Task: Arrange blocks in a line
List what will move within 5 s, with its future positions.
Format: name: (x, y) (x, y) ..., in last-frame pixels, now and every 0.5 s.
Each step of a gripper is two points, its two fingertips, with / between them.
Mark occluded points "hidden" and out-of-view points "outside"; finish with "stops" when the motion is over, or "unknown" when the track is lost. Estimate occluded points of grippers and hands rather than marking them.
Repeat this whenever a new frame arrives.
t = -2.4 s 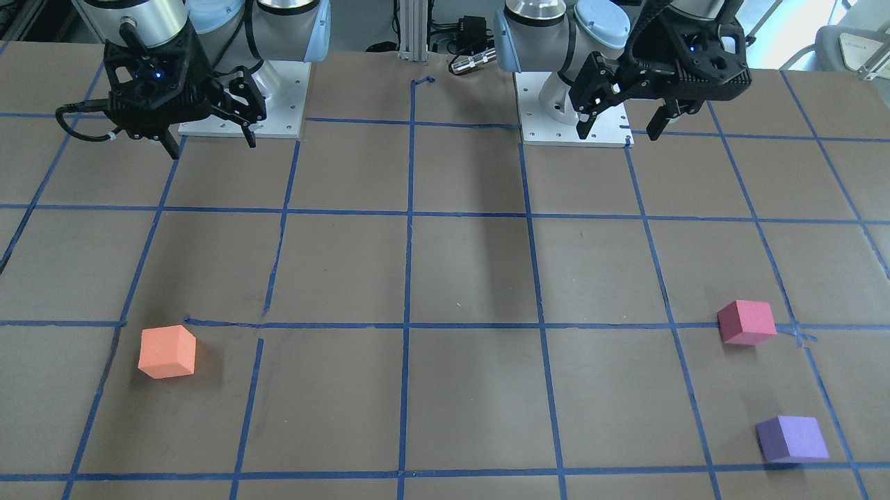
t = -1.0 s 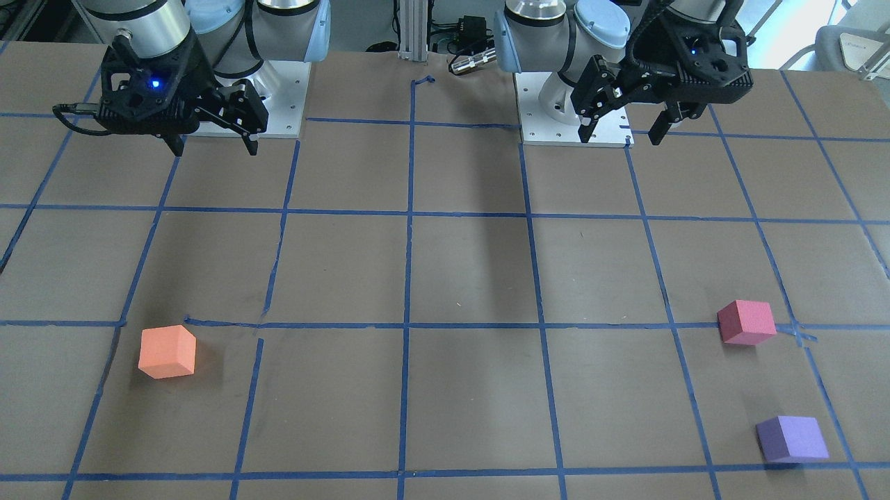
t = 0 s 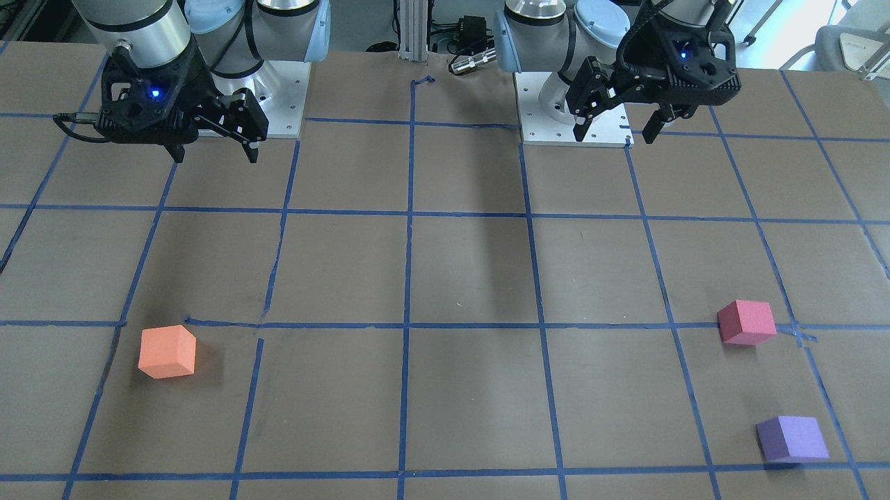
orange block: (167, 351) (167, 351) (167, 351) (167, 351) (167, 351) (167, 351) (167, 351) (166, 351) (174, 351) (215, 349) (304, 358)
robot's left gripper: (641, 141)/(579, 139) (636, 143)/(574, 142) (631, 151)/(570, 150) (626, 155)/(565, 153) (623, 157)/(564, 156) (620, 159)/(562, 159) (615, 161)/(558, 161) (613, 162)/(556, 161) (612, 162)/(556, 161) (614, 163)/(557, 162) (618, 166)/(561, 165)
robot's right gripper: (252, 157)/(183, 157) (246, 181)/(177, 181) (221, 230)/(152, 235) (193, 306)/(123, 316) (187, 352)/(120, 362) (184, 362)/(120, 370) (189, 361)/(129, 369) (187, 357)/(130, 365) (177, 359)/(142, 363) (216, 352)/(180, 356) (323, 357)/(288, 358)

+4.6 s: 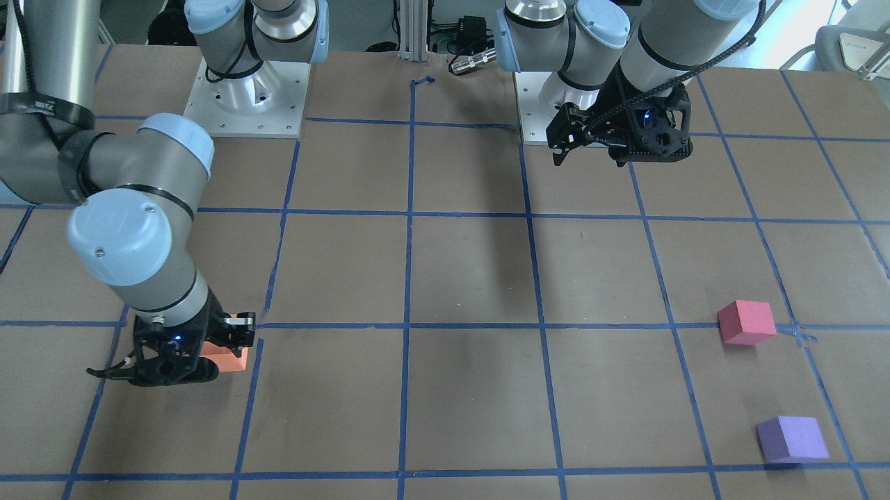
orange block: (222, 349) (322, 360) (395, 368) (416, 370) (437, 371) stops
robot's left gripper: (614, 163)/(557, 162) (620, 168)/(562, 167) (641, 191)/(580, 189) (660, 195)/(595, 190) (668, 196)/(601, 192) (665, 197)/(601, 200) (657, 197)/(594, 200) (662, 235)/(599, 239) (605, 310)/(544, 308) (539, 376)/(480, 369) (493, 391)/(438, 384)
robot's right gripper: (234, 352)/(198, 355) (343, 360)/(309, 360) (424, 380)/(391, 378) (451, 382)/(421, 379) (465, 377)/(413, 372) (451, 354)/(390, 347) (369, 311)/(298, 309) (282, 238)/(208, 238) (254, 219)/(179, 216) (256, 186)/(184, 184) (259, 173)/(188, 172)

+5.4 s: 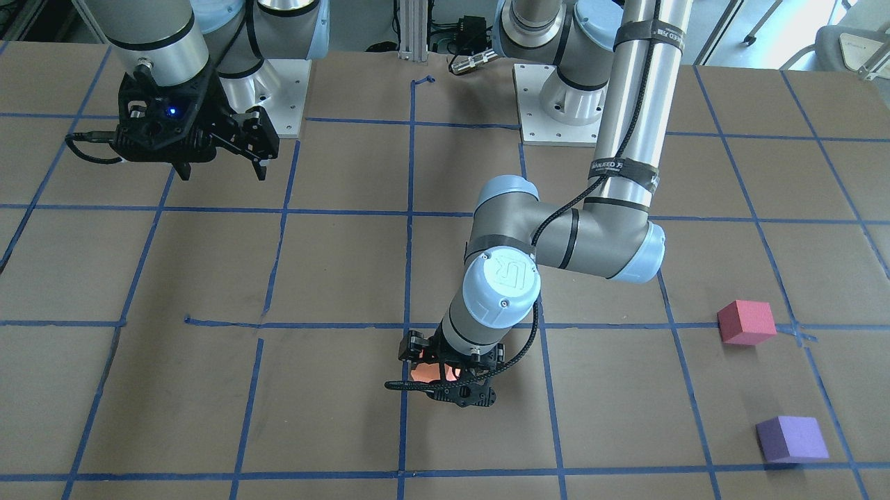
orange block: (437, 368) (439, 370) (458, 373) (510, 379) (562, 385) (636, 386) (729, 384) (761, 377) (785, 370) (779, 369) (770, 369)
robot's left gripper: (468, 372)/(416, 365) (460, 363)/(409, 357) (472, 382)/(420, 377) (469, 383)/(439, 380) (533, 395)/(502, 397) (668, 401)/(639, 408) (748, 397)/(720, 402) (791, 390)/(764, 396) (803, 382)/(778, 387) (788, 383)/(764, 388) (779, 382)/(756, 387)

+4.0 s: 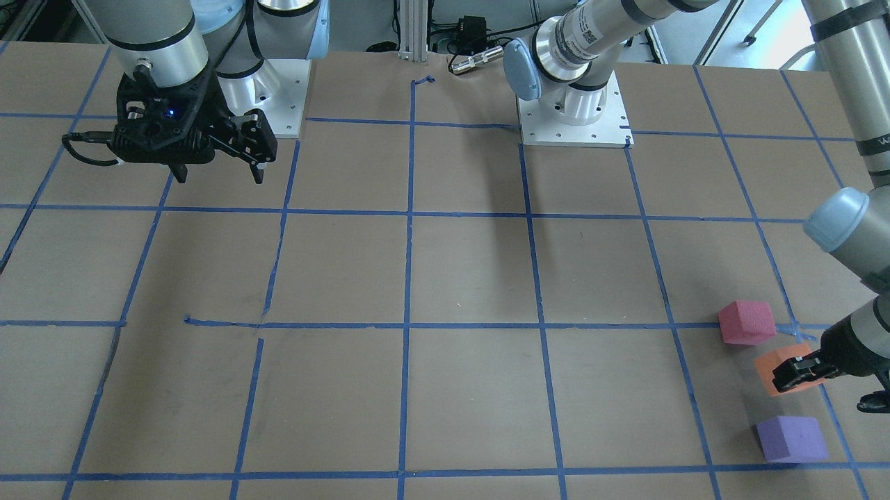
orange block: (787, 369) (778, 369) (770, 369) (761, 369) stops
robot's left gripper: (802, 382)/(777, 387) (787, 383)/(763, 388) (779, 382)/(755, 387) (775, 382)/(751, 387) (778, 375)/(736, 382) (786, 345)/(737, 351) (773, 286)/(719, 290) (679, 231)/(618, 235) (633, 188)/(570, 191) stops

